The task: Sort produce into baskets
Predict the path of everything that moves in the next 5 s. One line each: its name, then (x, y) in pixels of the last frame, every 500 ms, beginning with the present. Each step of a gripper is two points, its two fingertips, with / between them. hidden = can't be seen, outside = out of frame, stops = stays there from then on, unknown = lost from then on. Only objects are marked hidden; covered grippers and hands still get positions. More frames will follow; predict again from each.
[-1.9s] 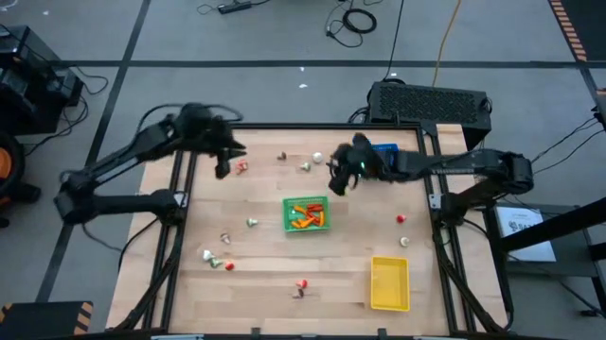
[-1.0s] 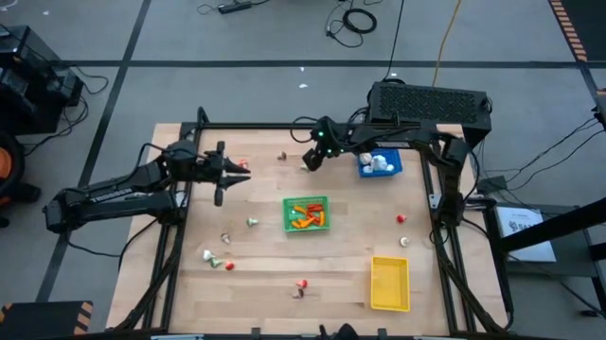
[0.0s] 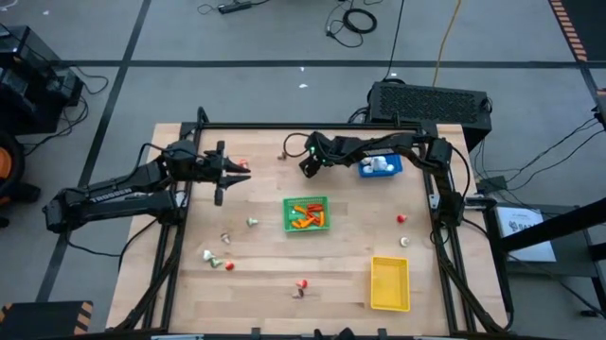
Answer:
robot's left gripper: (250, 172)/(250, 177) (250, 172)/(250, 177) (250, 173)/(250, 179) (250, 174)/(250, 179) (250, 174)/(250, 179) (249, 176)/(249, 181) (246, 199)/(245, 204) (231, 244)/(230, 249) (208, 247)/(207, 253) (207, 243)/(206, 257) (206, 244)/(205, 259)
robot's right gripper: (310, 161)/(321, 154) (314, 160)/(319, 156) (332, 154)/(338, 149) (375, 153)/(382, 148) (383, 158)/(391, 152) (382, 158)/(392, 150) (350, 163)/(360, 155) (321, 195)/(327, 183) (315, 203)/(319, 191) stops

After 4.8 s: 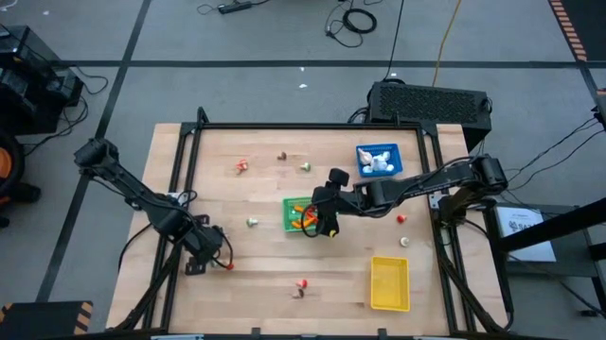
white garlic bulb: hidden hidden hidden hidden hidden hidden (259, 206) (265, 200) (272, 195) (283, 187) (294, 179)
robot's left gripper: (209, 246)/(208, 260) (207, 249)/(206, 263) (207, 248)/(206, 262) (207, 248)/(205, 262) (203, 247)/(203, 254) (245, 224)/(245, 232) (261, 201)/(263, 208) (266, 199)/(268, 206) (267, 197)/(269, 204) (265, 189)/(270, 203) (253, 188)/(258, 205)
robot's right gripper: (312, 207)/(316, 194) (312, 207)/(316, 194) (312, 207)/(316, 194) (312, 207)/(315, 194) (312, 207)/(315, 194) (290, 210)/(292, 196) (273, 213)/(274, 200) (271, 206)/(271, 196) (271, 200)/(272, 197) (272, 198)/(272, 198) (300, 179)/(300, 179)

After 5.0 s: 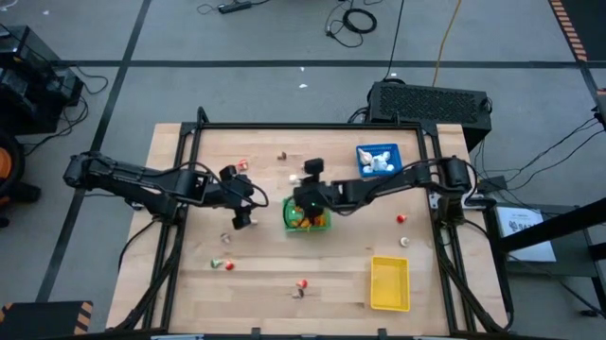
white garlic bulb: (294, 179) hidden hidden hidden hidden hidden (379, 161) stops
robot's left gripper: (253, 188)/(258, 205) (247, 186)/(253, 202) (243, 187)/(249, 203) (233, 167)/(244, 181) (231, 158)/(241, 171) (232, 158)/(242, 172) (243, 174)/(248, 191) stops
robot's right gripper: (300, 179)/(300, 179) (358, 161)/(358, 161) (386, 153)/(386, 153) (397, 158)/(397, 158) (398, 158)/(400, 155) (374, 165)/(379, 160) (325, 213)/(326, 205) (301, 273)/(297, 265) (304, 291)/(296, 277) stops

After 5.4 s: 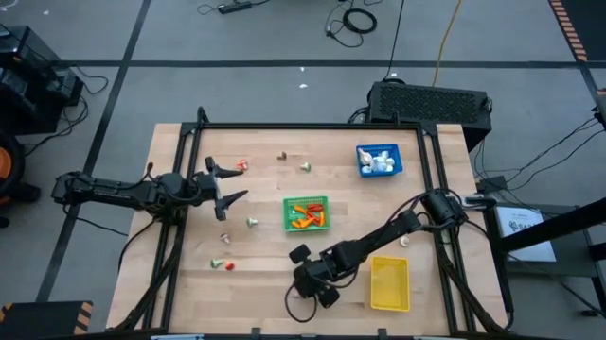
robot's right gripper: (303, 285)/(300, 281) (337, 260)/(336, 254) (367, 266)/(367, 260) (387, 280)/(387, 274) (390, 285)/(393, 277) (390, 282)/(394, 268) (350, 214)/(355, 202) (305, 164)/(311, 155) (306, 167)/(312, 160) (303, 169)/(310, 162) (306, 167)/(308, 165)

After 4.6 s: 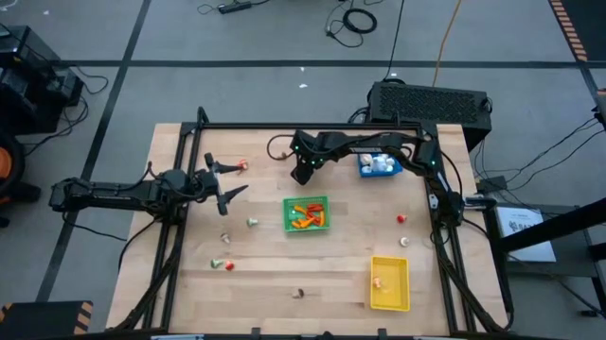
robot's left gripper: (243, 168)/(248, 186) (243, 168)/(248, 186) (243, 168)/(248, 186) (243, 168)/(248, 186) (240, 173)/(244, 189) (239, 173)/(244, 188) (239, 173)/(244, 188) (233, 167)/(242, 180) (228, 163)/(240, 172) (233, 163)/(245, 172) (236, 166)/(247, 174)
robot's right gripper: (304, 169)/(310, 162) (307, 168)/(308, 166) (332, 184)/(334, 182) (358, 242)/(360, 239) (388, 278)/(390, 276) (392, 282)/(396, 279) (390, 283)/(399, 275) (347, 251)/(354, 242) (326, 234)/(331, 226) stops

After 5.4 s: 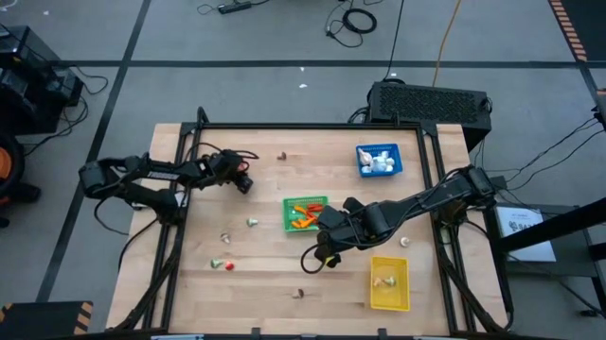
red-capped toy mushroom: (241, 168) (250, 185) (259, 201) (259, 212) (259, 217) (259, 217) (261, 216) (263, 215) hidden hidden hidden
robot's left gripper: (239, 168)/(247, 174) (242, 171)/(245, 175) (264, 201)/(262, 206) (264, 213)/(261, 219) (265, 216)/(261, 223) (268, 211)/(264, 217) (267, 212)/(264, 218) (268, 210)/(265, 216) (270, 201)/(263, 216) (254, 177)/(256, 191) (249, 171)/(254, 184)
robot's right gripper: (324, 235)/(330, 226) (311, 230)/(315, 221) (285, 238)/(284, 227) (270, 232)/(267, 222) (266, 227)/(263, 215) (265, 223)/(261, 208) (263, 219)/(259, 205) (262, 215)/(260, 208) (264, 216)/(264, 210) (296, 244)/(296, 239) (370, 287)/(373, 281)

